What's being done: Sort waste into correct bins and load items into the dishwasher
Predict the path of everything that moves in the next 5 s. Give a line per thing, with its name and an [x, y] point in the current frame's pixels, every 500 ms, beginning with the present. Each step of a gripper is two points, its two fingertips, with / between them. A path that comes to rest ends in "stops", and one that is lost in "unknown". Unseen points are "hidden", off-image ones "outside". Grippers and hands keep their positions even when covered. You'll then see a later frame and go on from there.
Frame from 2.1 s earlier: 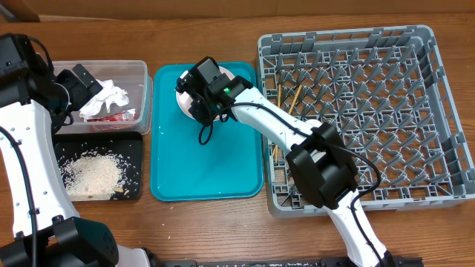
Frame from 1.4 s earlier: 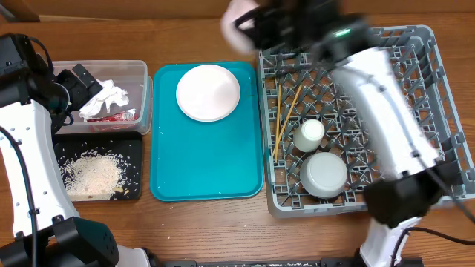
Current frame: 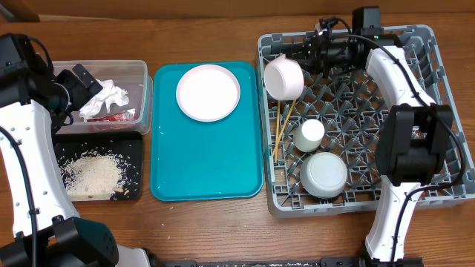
pink plate: [208, 93] [208, 93] [208, 93] [208, 93] [208, 93] [208, 93] [208, 93] [208, 93] [208, 93] [205, 95] [230, 76]
robot's right gripper: [287, 58]/[287, 60] [310, 52]/[312, 60] [303, 47]/[303, 47] [258, 69]/[258, 69] [298, 74]/[299, 74] [232, 74]/[240, 72] [184, 114]/[196, 103] [218, 82]/[237, 74] [227, 83]/[244, 76] [227, 93]/[238, 88] [226, 93]/[226, 92]

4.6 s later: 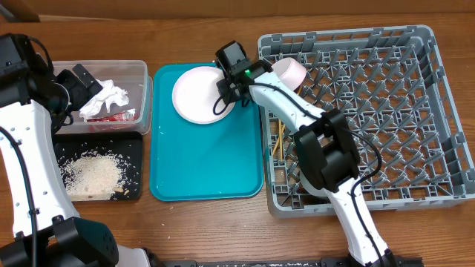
pink plate: [204, 95] [235, 73] [272, 67] [318, 77] [351, 88] [348, 95] stops
robot's right gripper: [228, 93]/[236, 90] [230, 87]/[230, 87] [375, 56]/[375, 55] [399, 82]/[399, 82] [383, 83]/[384, 83] [350, 85]/[362, 83] [289, 87]/[328, 82] [281, 90]/[320, 86] [334, 50]/[385, 52] [406, 137]/[456, 143] [363, 141]/[392, 145]

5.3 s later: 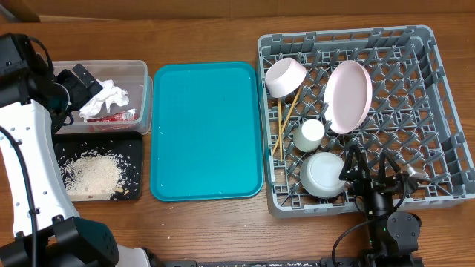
robot's left gripper: [67, 115]/[97, 87] [67, 115]/[97, 87] [67, 115]/[97, 87] [66, 112]/[97, 84] [82, 141]/[125, 119] [99, 157]/[137, 144] [117, 154]/[153, 147] [127, 159]/[164, 154] stops

